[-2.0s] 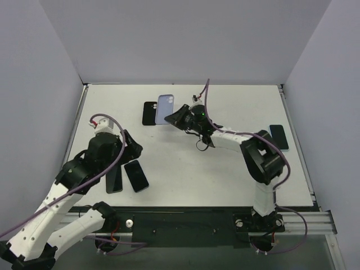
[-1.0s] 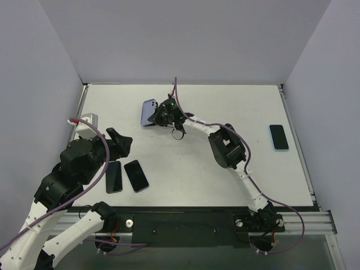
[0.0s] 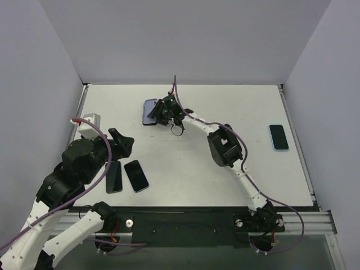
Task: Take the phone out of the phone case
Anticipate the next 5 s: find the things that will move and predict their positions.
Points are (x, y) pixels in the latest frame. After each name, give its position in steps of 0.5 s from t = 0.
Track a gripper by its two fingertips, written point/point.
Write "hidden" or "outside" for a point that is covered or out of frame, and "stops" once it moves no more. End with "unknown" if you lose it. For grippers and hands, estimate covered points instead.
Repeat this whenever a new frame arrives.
robot's left gripper: (116, 141)/(134, 138) (118, 140)/(136, 138) (123, 139)/(141, 138) (141, 144)/(157, 149) (154, 152)/(168, 161) (156, 151)/(171, 161) (156, 150)/(171, 161) (153, 148)/(169, 159) (151, 148)/(167, 158) (152, 148)/(167, 159) (152, 147)/(167, 155)
robot's right gripper: (149, 116)/(154, 119) (151, 114)/(165, 119) (211, 106)/(227, 111) (270, 127)/(288, 133) (270, 136)/(286, 142) (273, 135)/(289, 141) (274, 133)/(289, 139) (271, 136)/(286, 140) (270, 139)/(285, 142) (268, 143)/(279, 145) (265, 140)/(276, 146)

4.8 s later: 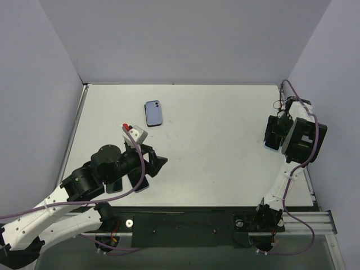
light blue phone case: (274, 138) (269, 137) (238, 141) (202, 147) (183, 153) (169, 154) (166, 153) (169, 155) (170, 152) (166, 148) (165, 143)
black smartphone: (274, 137) (269, 136) (238, 141) (202, 147) (184, 153) (169, 154) (166, 153) (169, 155) (170, 152) (166, 148) (165, 143)
robot's left gripper: (152, 148)/(168, 158) (151, 148)/(165, 152) (158, 147)/(169, 142) (171, 150)/(181, 143) (173, 147)/(182, 142) (171, 144)/(173, 144) (170, 143)/(171, 144) (171, 143)/(171, 144) (176, 138)/(175, 138) (171, 133)/(169, 133) (173, 131)/(172, 130)
robot's right gripper: (267, 141)/(278, 145) (262, 135)/(271, 144) (239, 135)/(248, 143) (197, 152)/(206, 153) (179, 165)/(190, 161) (173, 173)/(188, 163) (177, 189)/(179, 185) (175, 180)/(176, 178) (174, 179)/(174, 178) (171, 173)/(171, 171) (169, 156)/(170, 155)

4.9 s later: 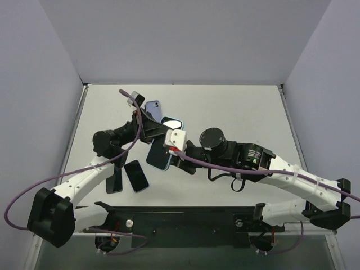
light blue phone case: (165, 143) (163, 138) (161, 134) (159, 131) (157, 129) (155, 128) (154, 129) (157, 133) (159, 136) (160, 140) (158, 143)
black smartphone: (165, 143) (163, 138) (161, 134) (159, 131) (157, 129) (154, 128) (153, 129) (157, 133) (159, 136) (160, 140) (157, 143)
robot's left gripper: (173, 130)/(172, 129) (158, 124)/(157, 123) (155, 119)/(154, 118) (154, 116)/(152, 116) (154, 116)/(152, 116) (154, 117)/(152, 116) (152, 116)/(150, 114) (159, 118)/(158, 117) (161, 121)/(161, 121) (167, 124)/(166, 123) (164, 127)/(162, 126)
robot's right gripper: (167, 161)/(167, 161) (163, 168)/(172, 159) (161, 159)/(165, 153) (158, 156)/(161, 152) (157, 152)/(158, 150) (155, 153)/(156, 151) (158, 149)/(158, 148) (176, 167)/(183, 157) (163, 160)/(164, 157) (165, 165)/(166, 163) (161, 167)/(162, 164)

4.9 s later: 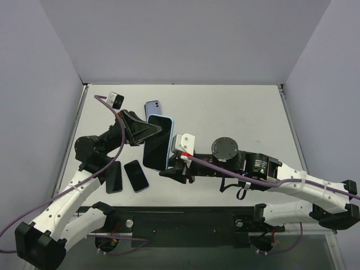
light blue phone case: (158, 143) (156, 141) (154, 139) (153, 137) (153, 138) (153, 137) (153, 136) (156, 137) (165, 131) (173, 126) (170, 123)
black smartphone: (157, 143) (156, 141) (154, 139) (153, 137) (153, 138) (153, 137) (152, 136) (156, 137) (165, 131) (173, 126) (178, 130)
robot's left gripper: (164, 128)/(162, 128) (166, 122)/(164, 121) (153, 123)/(153, 122) (152, 124)/(153, 123) (151, 125)/(151, 124) (152, 124)/(151, 123) (150, 123)/(149, 121) (154, 122)/(153, 121) (161, 134)/(161, 134) (162, 139)/(162, 141) (160, 131)/(160, 131)
robot's right gripper: (161, 169)/(162, 166) (171, 154)/(173, 151) (179, 164)/(184, 161) (164, 156)/(165, 156) (164, 156)/(164, 156) (165, 155)/(166, 155) (166, 155)/(167, 155) (162, 149)/(164, 150) (163, 142)/(163, 142) (172, 136)/(172, 136) (173, 140)/(173, 140)

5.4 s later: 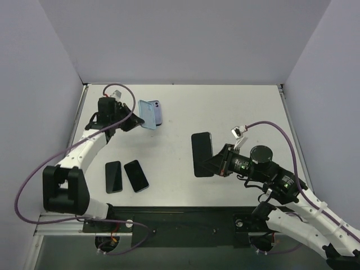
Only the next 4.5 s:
light blue phone case: (147, 115) (154, 108) (153, 110) (152, 112) stops
black smartphone: (202, 155) (209, 161) (209, 161) (205, 162) (190, 166) (166, 172) (153, 172) (147, 170) stops
robot's left gripper: (143, 122)/(143, 121) (148, 110)/(148, 110) (148, 113)/(149, 113) (143, 117)/(150, 110) (135, 118)/(147, 110) (112, 103)/(128, 97) (113, 110)/(129, 105) stops
robot's right gripper: (200, 164)/(200, 164) (206, 171)/(207, 171) (208, 171)/(208, 171) (204, 170)/(205, 170) (194, 172)/(194, 172) (162, 179)/(162, 179) (155, 181)/(155, 181) (144, 176)/(145, 176) (144, 175)/(149, 177) (169, 171)/(183, 169)

